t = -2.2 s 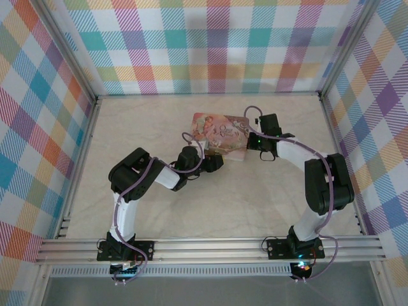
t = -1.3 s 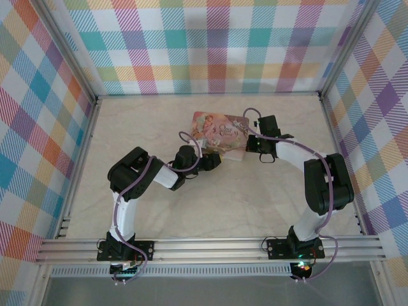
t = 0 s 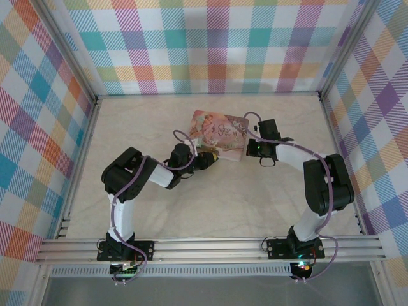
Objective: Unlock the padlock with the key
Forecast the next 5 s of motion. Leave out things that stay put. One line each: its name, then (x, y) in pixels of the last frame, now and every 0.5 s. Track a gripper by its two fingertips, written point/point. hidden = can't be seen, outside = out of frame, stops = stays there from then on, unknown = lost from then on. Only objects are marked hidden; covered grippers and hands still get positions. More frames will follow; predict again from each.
small key with blue head: hidden hidden (218, 158) (222, 153) (222, 151) (223, 150) stops
robot's left gripper: (213, 156)/(214, 156) (215, 156)/(216, 156) (217, 157)/(217, 157) (220, 152)/(221, 151) (221, 151)/(221, 150) (222, 148)/(222, 148) stops
robot's right gripper: (250, 149)/(250, 149) (250, 146)/(251, 146) (253, 150)/(253, 150) (247, 158)/(247, 158) (243, 160)/(243, 160) (237, 159)/(237, 159) (234, 160)/(234, 160) (229, 159)/(229, 159) stops

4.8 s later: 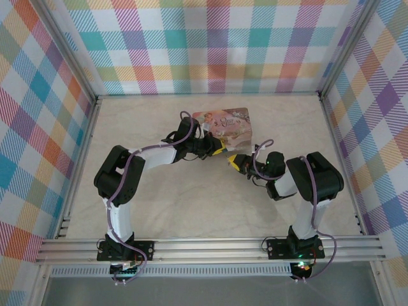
pink illustrated tin box with lock: (222, 131) (222, 130) (223, 130) (223, 129) (223, 127) (223, 126) (222, 126) (221, 125) stops
small key with blue head: (225, 150) (226, 150) (226, 150) (226, 148) (227, 146) (227, 146) (226, 145) (225, 144) stops
robot's left gripper: (224, 148)/(224, 148) (224, 148)/(224, 147) (224, 148)/(225, 147) (225, 146)/(226, 146) (225, 144)/(226, 143) (225, 144)/(226, 144) (225, 144)/(226, 143) (224, 143)/(225, 142) (224, 141)/(224, 141) stops
robot's right gripper: (230, 158)/(230, 158) (230, 156)/(230, 156) (230, 154)/(230, 155) (230, 152)/(230, 153) (233, 149)/(233, 149) (234, 148)/(234, 148) (233, 147)/(233, 147) (231, 148)/(231, 148) (229, 147)/(229, 147) (227, 144)/(227, 144) (226, 142)/(226, 142)

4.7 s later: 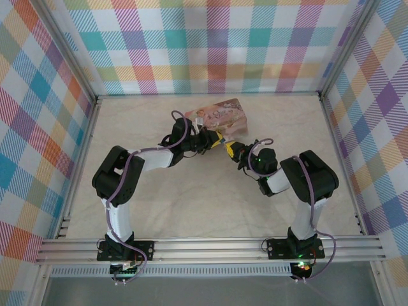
pink illustrated tin box with lock: (217, 121) (219, 125) (220, 129) (221, 133) (221, 134) (222, 136) (222, 138) (222, 138) (221, 140) (220, 143) (219, 144)
small key with blue head: (222, 140) (223, 144) (224, 147) (224, 150) (224, 153) (224, 156) (224, 159) hidden hidden hidden hidden
robot's left gripper: (222, 139)/(222, 139) (223, 139)/(223, 139) (222, 140)/(222, 139) (224, 150)/(224, 149) (223, 156)/(223, 155) (222, 157)/(222, 157) (223, 156)/(223, 156) (223, 156)/(224, 156) (223, 156)/(223, 156) (220, 159)/(223, 157) (210, 168)/(215, 164)
robot's right gripper: (227, 144)/(227, 144) (227, 142)/(227, 142) (226, 142)/(226, 142) (229, 149)/(230, 154) (237, 165)/(243, 168) (233, 168)/(241, 168) (224, 166)/(233, 164) (222, 164)/(230, 161) (225, 163)/(225, 163) (224, 166)/(224, 166) (223, 176)/(223, 176)

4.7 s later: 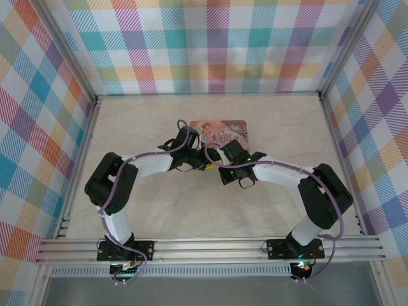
robot's left gripper: (216, 164)/(221, 160) (206, 164)/(212, 160) (192, 160)/(200, 155) (184, 154)/(192, 149) (183, 155)/(190, 150) (182, 161)/(191, 156) (184, 169)/(193, 165) (184, 176)/(193, 172) (185, 181)/(194, 178) stops
robot's right gripper: (224, 174)/(224, 174) (223, 176)/(223, 176) (222, 177)/(222, 176) (216, 179)/(216, 179) (219, 179)/(219, 179) stops

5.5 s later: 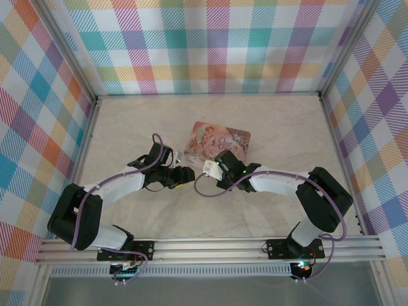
robot's left gripper: (185, 182)/(194, 179) (185, 182)/(194, 179) (185, 182)/(194, 179) (185, 182)/(194, 179) (179, 180)/(189, 176) (176, 176)/(186, 173) (176, 174)/(187, 170) (175, 174)/(186, 170) (164, 169)/(183, 163) (118, 148)/(142, 141) (123, 158)/(145, 154)
robot's right gripper: (219, 175)/(219, 175) (218, 175)/(219, 175) (218, 175)/(218, 175) (214, 172)/(214, 172) (219, 162)/(219, 162) (258, 148)/(258, 148) (274, 163)/(274, 163) (271, 163)/(273, 163) (264, 152)/(286, 155) (272, 144)/(295, 149) (272, 149)/(294, 150)

